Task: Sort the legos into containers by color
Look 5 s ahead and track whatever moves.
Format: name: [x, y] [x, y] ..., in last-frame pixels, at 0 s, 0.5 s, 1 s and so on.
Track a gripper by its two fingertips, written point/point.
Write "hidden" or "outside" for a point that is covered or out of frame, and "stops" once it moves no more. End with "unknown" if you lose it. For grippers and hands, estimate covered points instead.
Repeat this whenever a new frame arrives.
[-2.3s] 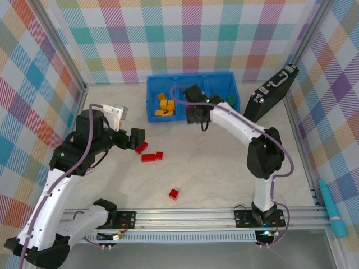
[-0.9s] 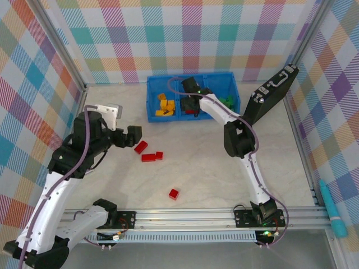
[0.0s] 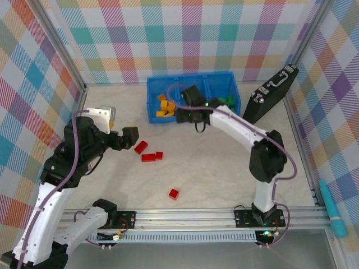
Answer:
square red lego brick: [174, 194] [174, 194] [174, 194] [174, 194] [175, 194] [177, 186] [183, 152] hidden [193, 104] stops
robot's left gripper: [113, 123]/[135, 127] [114, 122]/[136, 127] [113, 124]/[134, 130] [113, 127]/[134, 132] [113, 127]/[134, 133] [114, 127]/[136, 132] [112, 125]/[135, 131] [113, 124]/[136, 129] [125, 140]/[144, 142] [142, 149]/[158, 149] [150, 149]/[167, 151]
robot's right gripper: [180, 117]/[195, 115] [168, 182]/[186, 177] [166, 193]/[183, 189] [168, 195]/[181, 192] [171, 195]/[182, 192] [173, 193]/[181, 191] [185, 134]/[193, 132] [189, 101]/[197, 99] [189, 99]/[200, 97] [189, 94]/[203, 92] [210, 111]/[227, 108]

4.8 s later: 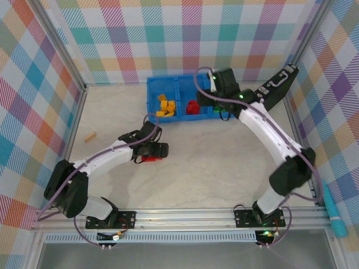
square red lego brick: [192, 103] [192, 103] [192, 103] [192, 103] hidden hidden hidden hidden [185, 100] stops
square red lego brick: [159, 155] [159, 155] [160, 157] [168, 150] [197, 107] [197, 108] stops
robot's left gripper: [147, 150]/[164, 151] [154, 151]/[167, 153] [160, 152]/[166, 153] [163, 154]/[168, 155] [189, 101]/[194, 101] [191, 105]/[197, 105] [189, 91]/[196, 91] [189, 88]/[196, 88] [160, 65]/[174, 65] [125, 109]/[143, 112] [100, 119]/[123, 121]
robot's right gripper: [200, 97]/[217, 94] [219, 123]/[237, 118] [223, 128]/[241, 123] [221, 127]/[240, 121] [219, 127]/[238, 120] [218, 128]/[237, 121] [218, 130]/[238, 123] [216, 132]/[235, 126] [197, 147]/[211, 138] [166, 171]/[172, 156] [148, 173]/[151, 157]

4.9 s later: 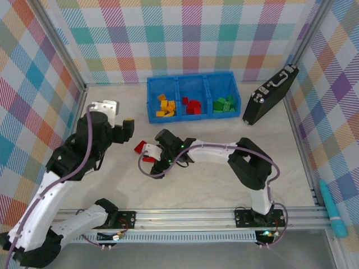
long red lego brick: [149, 159] [149, 159] [149, 159] [148, 158] [148, 157] [148, 156] [160, 136] [176, 111] [185, 97] stops
robot's left gripper: [106, 116]/[128, 120] [88, 125]/[114, 127] [87, 127]/[112, 129] [90, 126]/[116, 128] [93, 122]/[119, 126] [93, 122]/[119, 126] [91, 121]/[118, 125] [90, 121]/[117, 125] [94, 119]/[121, 123] [114, 136]/[137, 138] [131, 135]/[151, 140]
robot's right gripper: [150, 174]/[154, 157] [145, 172]/[147, 156] [145, 170]/[147, 154] [144, 167]/[145, 149] [147, 164]/[149, 148] [148, 163]/[149, 149] [149, 161]/[149, 155] [173, 123]/[176, 118] [187, 96]/[191, 92] [186, 100]/[194, 92] [188, 88]/[200, 78]

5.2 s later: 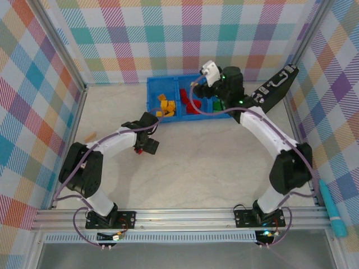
long red lego brick: [141, 147] [141, 147] [144, 149] [161, 132] [185, 112] [195, 104] stops
robot's left gripper: [134, 141]/[151, 147] [136, 145]/[149, 150] [142, 148]/[148, 149] [159, 131]/[164, 132] [186, 100]/[192, 100] [186, 96]/[195, 96] [172, 88]/[186, 91] [110, 121]/[134, 123] [102, 147]/[123, 143] [114, 135]/[133, 134] [111, 132]/[130, 130]
robot's right gripper: [194, 83]/[208, 72] [212, 103]/[230, 93] [221, 111]/[241, 99] [227, 120]/[248, 108] [229, 129]/[251, 120] [236, 139]/[259, 133] [229, 139]/[251, 132] [231, 131]/[253, 126] [231, 132]/[253, 129] [230, 132]/[252, 128] [240, 131]/[259, 131]

